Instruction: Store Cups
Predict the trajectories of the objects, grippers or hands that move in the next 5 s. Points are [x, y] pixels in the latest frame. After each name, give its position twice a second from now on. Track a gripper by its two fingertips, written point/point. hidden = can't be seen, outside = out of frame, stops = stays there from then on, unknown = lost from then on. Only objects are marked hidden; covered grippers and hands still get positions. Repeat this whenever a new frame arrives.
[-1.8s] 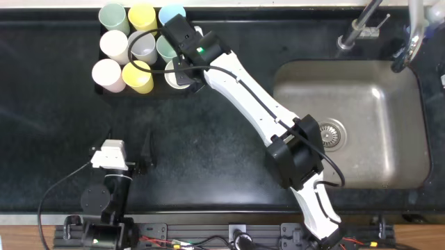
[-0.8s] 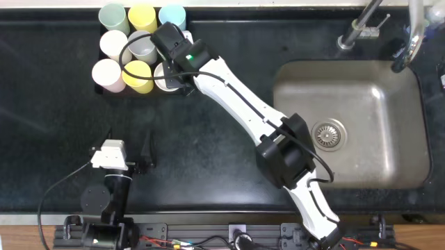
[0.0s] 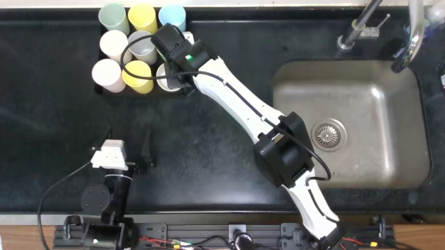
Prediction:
right gripper: [181, 78]/[184, 78] [178, 78]/[186, 77] [176, 76]/[186, 75] [196, 54]/[217, 50] [247, 29]/[286, 19] [303, 58]/[353, 50] [317, 94]/[367, 91] [306, 108]/[353, 107] [307, 110]/[353, 107] [306, 120]/[350, 117] [302, 124]/[345, 122]

